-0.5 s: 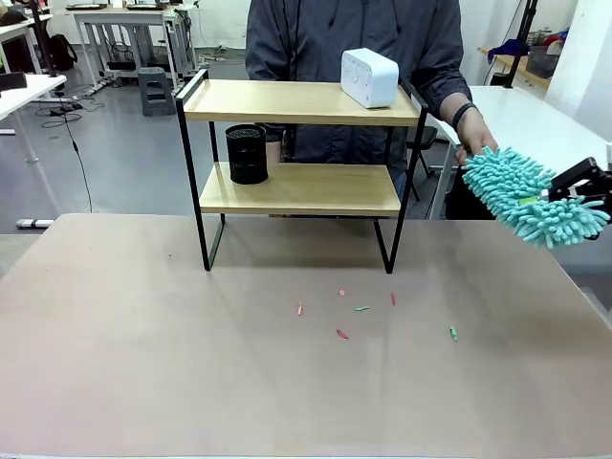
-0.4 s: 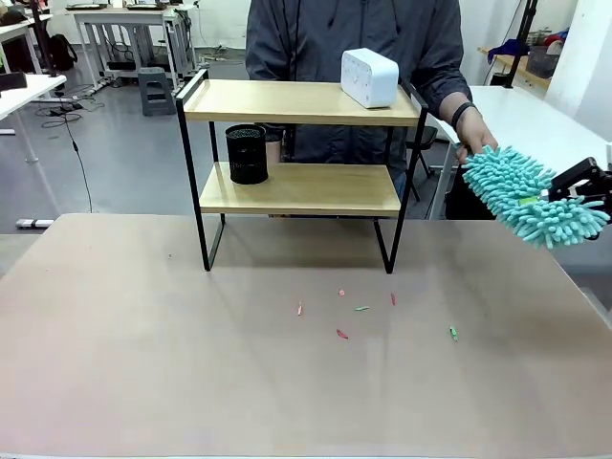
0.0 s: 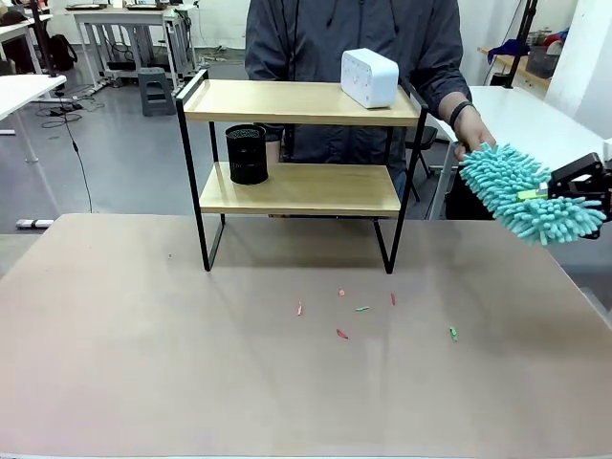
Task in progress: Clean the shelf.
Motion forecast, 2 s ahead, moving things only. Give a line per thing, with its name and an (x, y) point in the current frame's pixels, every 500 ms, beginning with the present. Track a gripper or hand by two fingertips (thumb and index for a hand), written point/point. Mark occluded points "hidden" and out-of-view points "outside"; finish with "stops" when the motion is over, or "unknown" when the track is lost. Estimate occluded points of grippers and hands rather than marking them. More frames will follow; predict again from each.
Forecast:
teal microfiber duster: (526, 192) (495, 84) (377, 30) (330, 37) (321, 39)
hand on the right: (476, 153)/(491, 154) (444, 126)/(455, 139) (401, 77)/(407, 87) outside outside
robot's left gripper: outside/(9, 64) outside/(33, 93) (87, 137)/(106, 164) (75, 128)/(95, 153) (76, 128)/(96, 153)
robot's right gripper: (527, 228)/(523, 191) (531, 207)/(538, 161) (539, 197)/(558, 134) (540, 201)/(558, 139) (540, 201)/(558, 139)

